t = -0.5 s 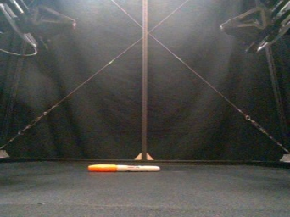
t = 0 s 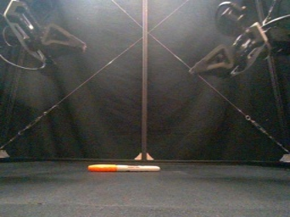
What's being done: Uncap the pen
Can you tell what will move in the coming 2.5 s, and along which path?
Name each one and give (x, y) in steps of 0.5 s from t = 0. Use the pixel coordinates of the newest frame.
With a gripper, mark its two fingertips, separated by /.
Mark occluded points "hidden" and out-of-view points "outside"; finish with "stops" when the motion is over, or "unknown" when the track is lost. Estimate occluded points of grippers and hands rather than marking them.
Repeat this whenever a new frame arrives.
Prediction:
white marker with orange cap: (124, 169) (124, 169) (124, 169) (124, 153) (124, 138) (125, 126)
robot's left gripper: (78, 54)/(74, 48) (78, 62)/(73, 53) (77, 64)/(72, 55) (88, 88)/(82, 75) (98, 118)/(94, 111) (98, 120)/(95, 117)
robot's right gripper: (182, 79)/(182, 79) (145, 134)/(144, 134) (144, 153)/(144, 152) (144, 135)/(144, 135) (144, 112)/(143, 114) (144, 113)/(143, 115)

